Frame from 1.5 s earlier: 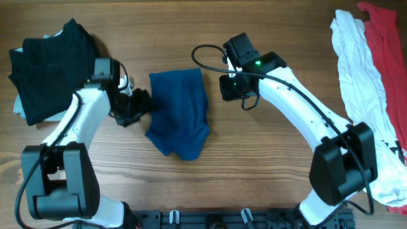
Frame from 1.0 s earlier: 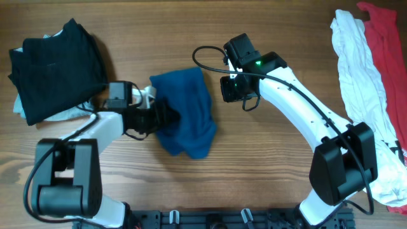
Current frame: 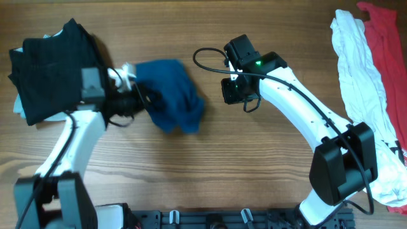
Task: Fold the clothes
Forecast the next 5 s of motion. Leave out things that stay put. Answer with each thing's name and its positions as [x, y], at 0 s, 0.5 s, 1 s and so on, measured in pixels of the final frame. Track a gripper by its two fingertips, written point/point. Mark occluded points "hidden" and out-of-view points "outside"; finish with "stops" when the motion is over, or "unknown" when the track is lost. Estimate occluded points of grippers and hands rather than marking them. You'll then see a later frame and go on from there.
blue folded garment: [169, 95] [123, 61] [77, 27] [49, 21] [54, 52] [61, 70] [61, 71] [63, 72] [64, 72] [62, 71] [60, 72]
robot's left gripper: [160, 95]/[160, 95] [121, 47]/[121, 47] [51, 13]/[51, 13] [31, 15]/[31, 15] [47, 72]/[52, 64] [61, 89]/[69, 74] [45, 61]/[56, 45] [78, 76]/[83, 61] [60, 54]/[69, 37] [115, 46]/[140, 36] [139, 85]/[169, 78]
robot's right gripper: [230, 97]/[234, 96] [231, 97]/[234, 97] [231, 98]/[234, 97] [232, 99]/[235, 99] [232, 101]/[236, 100] [233, 102]/[237, 101] [234, 102]/[238, 102] [235, 103]/[239, 102] [235, 104]/[239, 103] [220, 92]/[238, 92] [251, 85]/[278, 91]

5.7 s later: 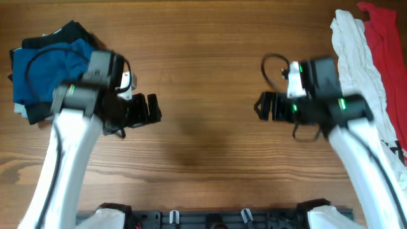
robot's left gripper: [127, 123]/[160, 115] [100, 128]/[137, 123] [98, 130]/[135, 125] [98, 131]/[135, 125] [98, 131]/[135, 125] [98, 131]/[135, 125] [98, 131]/[135, 125] [98, 131]/[135, 125] [98, 131]/[135, 125] [85, 149]/[121, 137] [92, 147]/[122, 135]
robot's right gripper: [257, 108]/[287, 111] [277, 116]/[310, 120] [273, 115]/[306, 120] [279, 110]/[312, 112] [288, 118]/[323, 115] [290, 115]/[328, 109] [282, 121]/[318, 114] stops

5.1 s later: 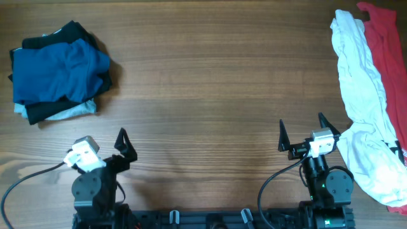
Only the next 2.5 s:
robot's left gripper: [93, 141]/[123, 130] [95, 120]/[129, 116] [104, 122]/[137, 121] stops

